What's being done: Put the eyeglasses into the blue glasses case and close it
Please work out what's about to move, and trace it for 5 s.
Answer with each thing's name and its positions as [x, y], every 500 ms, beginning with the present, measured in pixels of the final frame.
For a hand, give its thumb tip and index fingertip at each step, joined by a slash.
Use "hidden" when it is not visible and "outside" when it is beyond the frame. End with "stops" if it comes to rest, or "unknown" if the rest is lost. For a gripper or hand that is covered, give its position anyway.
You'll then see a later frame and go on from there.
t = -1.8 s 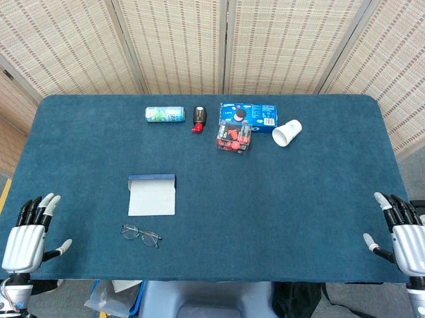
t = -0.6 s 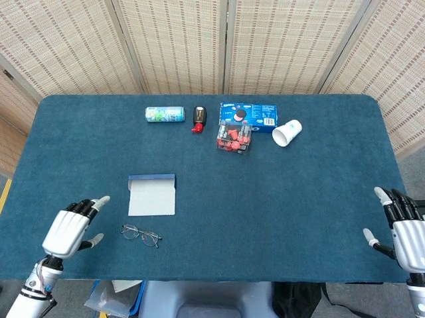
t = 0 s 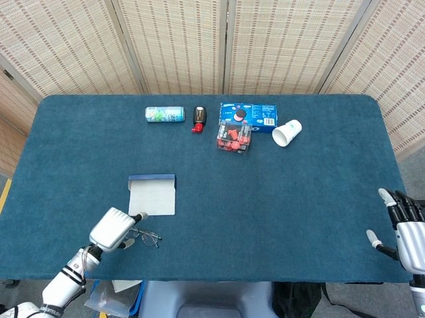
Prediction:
wire-frame eyeglasses: [141, 236] [141, 236] [141, 236] [142, 235] [143, 234] [148, 228] [155, 216] [158, 202] [155, 194] [152, 191] [152, 191]
left robot hand: [133, 241]/[146, 216] [139, 239]/[149, 219] [142, 238]/[150, 222] [143, 237]/[150, 224] [144, 235]/[150, 224] [149, 227]/[153, 217] [156, 215]/[160, 206] [159, 203]/[162, 193] [155, 196]/[160, 185] [152, 193]/[156, 182] [153, 193]/[156, 179]
right robot hand: [369, 231]/[380, 189] [370, 232]/[382, 191] [371, 233]/[384, 191] [371, 232]/[383, 191] [371, 232]/[383, 191] [372, 233]/[384, 192] [375, 234]/[388, 193] [376, 235]/[391, 193] stops

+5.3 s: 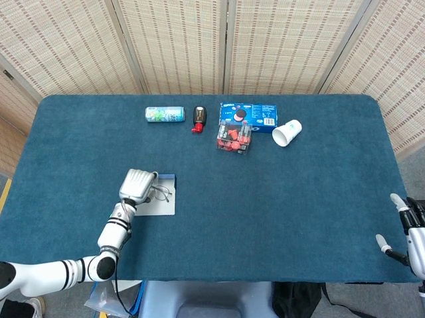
wire-frame eyeglasses: [152, 191] [152, 191] [151, 189] [150, 186] [150, 185] [150, 185] [150, 185] [150, 185] [150, 185] [151, 185] [152, 182]
left robot hand: [153, 193]/[157, 177] [161, 197]/[175, 164] [160, 191]/[171, 160] [155, 186]/[165, 153] [152, 185]/[163, 150] [146, 195]/[158, 159] [140, 211]/[156, 178] [139, 218]/[158, 187] [140, 217]/[158, 186] [140, 216]/[158, 185] [141, 214]/[158, 181]
right robot hand: [378, 235]/[392, 195] [379, 236]/[394, 195] [380, 236]/[394, 195] [379, 236]/[394, 195] [379, 236]/[393, 195] [375, 236]/[389, 195] [371, 235]/[384, 194] [371, 235]/[383, 194] [371, 235]/[384, 194] stops

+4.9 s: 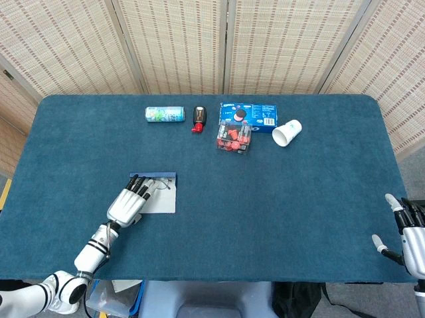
wire-frame eyeglasses: [151, 184] [154, 177] [157, 173] [159, 170] [160, 170] [160, 170] [160, 170] [158, 175] [144, 189] [135, 196] hidden
blue glasses case: [153, 193] [155, 187] [158, 180] [160, 174] [161, 172] [161, 172] [161, 172] [158, 178] [145, 189] [136, 195] [135, 191]
left robot hand: [141, 215]/[158, 182] [141, 208]/[156, 175] [142, 199]/[154, 167] [147, 189]/[155, 156] [153, 186]/[156, 151] [155, 185]/[157, 151] [155, 186]/[157, 154] [149, 191]/[153, 159] [131, 201]/[139, 168] [122, 201]/[131, 169] [124, 190]/[132, 158]
right robot hand: [374, 236]/[387, 195] [374, 236]/[388, 195] [375, 236]/[389, 195] [376, 235]/[390, 195] [378, 235]/[391, 195] [379, 235]/[392, 195] [379, 236]/[391, 195] [375, 235]/[388, 195] [369, 236]/[381, 195] [368, 239]/[378, 198] [369, 240]/[381, 199]

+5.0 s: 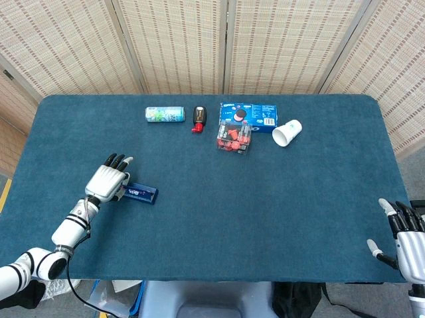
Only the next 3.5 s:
left robot hand: [124, 190]/[132, 158] [126, 184]/[135, 162] [123, 191]/[135, 166] [126, 199]/[140, 174] [131, 198]/[139, 167] [123, 195]/[129, 160] [87, 206]/[81, 168] [76, 221]/[66, 182]
right robot hand: [369, 240]/[381, 199] [372, 242]/[384, 201] [371, 240]/[383, 199] [372, 240]/[384, 199] [374, 240]/[387, 199] [377, 238]/[389, 197] [368, 236]/[376, 195] [361, 234]/[365, 195]

